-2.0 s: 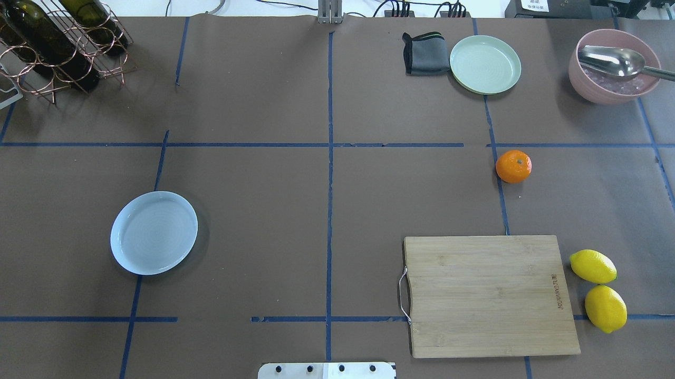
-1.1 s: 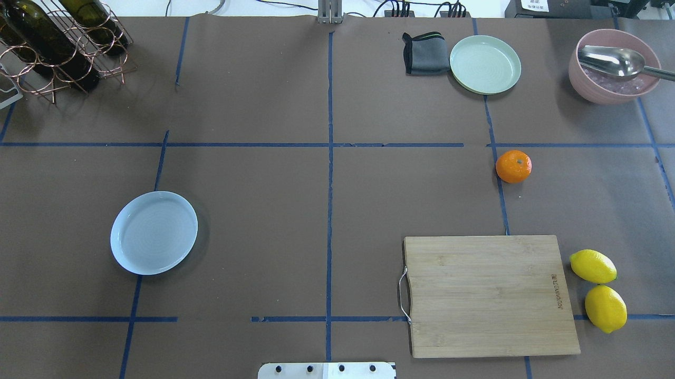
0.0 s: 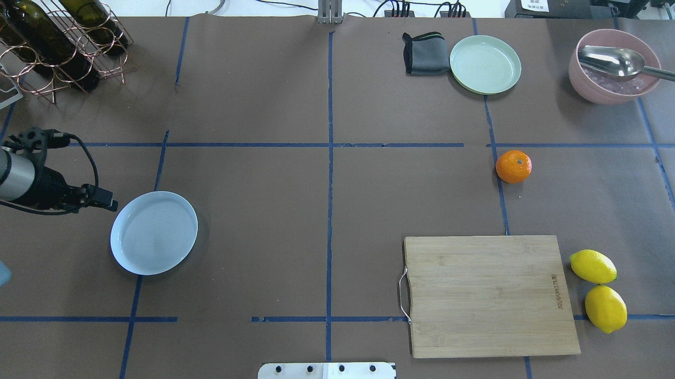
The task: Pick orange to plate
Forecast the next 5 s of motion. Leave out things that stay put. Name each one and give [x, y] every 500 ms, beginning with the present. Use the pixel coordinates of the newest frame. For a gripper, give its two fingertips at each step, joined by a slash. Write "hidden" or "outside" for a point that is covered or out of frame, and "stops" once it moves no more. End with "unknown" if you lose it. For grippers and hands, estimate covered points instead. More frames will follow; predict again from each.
light blue plate: [154, 233] [168, 228] [181, 223] [204, 215] [274, 193] [332, 177] [332, 187] stops
robot's left gripper: [78, 208]/[114, 207] [100, 225]/[131, 223] [118, 227]/[126, 227] [170, 212]/[171, 212] [272, 176]/[273, 175] [293, 186]/[294, 186] [293, 192]/[299, 190] [275, 179]/[309, 168] [272, 179]/[306, 167] [268, 181]/[302, 169] [267, 181]/[301, 170]
robot's right gripper: outside outside outside outside outside outside outside [583, 145]/[618, 144] [511, 150]/[547, 151] [495, 163]/[531, 161] [494, 166]/[531, 164]

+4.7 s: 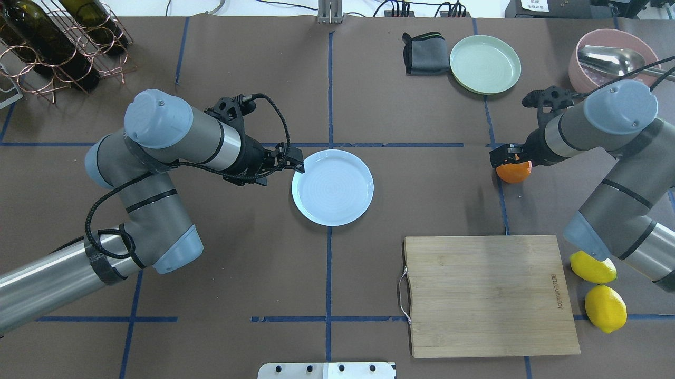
orange: [514, 166] [514, 166] [514, 166] [512, 166] [460, 172] [401, 178] [344, 184] [339, 185] stops
robot's left gripper: [267, 181]/[301, 169] [267, 181]/[301, 170] [267, 181]/[301, 170] [268, 180]/[302, 168] [259, 162]/[294, 149] [183, 156]/[217, 148] [118, 155]/[154, 155] stops
robot's right gripper: [494, 164]/[530, 163] [495, 166]/[531, 164] [494, 170]/[531, 168] [491, 171]/[526, 169] [479, 162]/[508, 160] [405, 160]/[434, 164] [329, 182]/[359, 189] [318, 184]/[348, 190] [320, 183]/[350, 190] [314, 181]/[351, 189] [336, 178]/[376, 185]

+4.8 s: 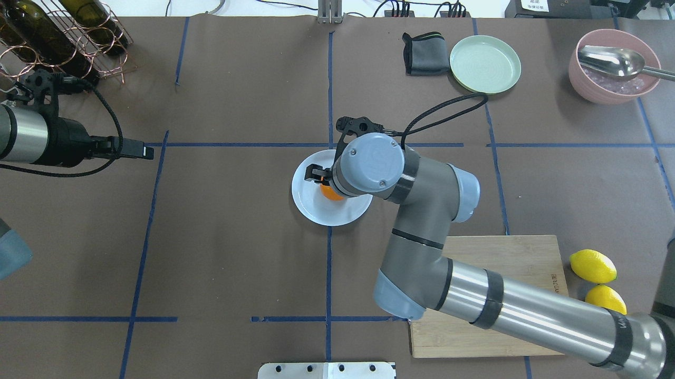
robot's left gripper: [116, 154]/[151, 155] [97, 150]/[132, 155] [5, 128]/[36, 145] outside outside outside outside outside outside outside outside
robot's right gripper: [320, 179]/[359, 187] [397, 170]/[440, 175] [544, 131]/[587, 126] outside outside outside outside outside outside stops

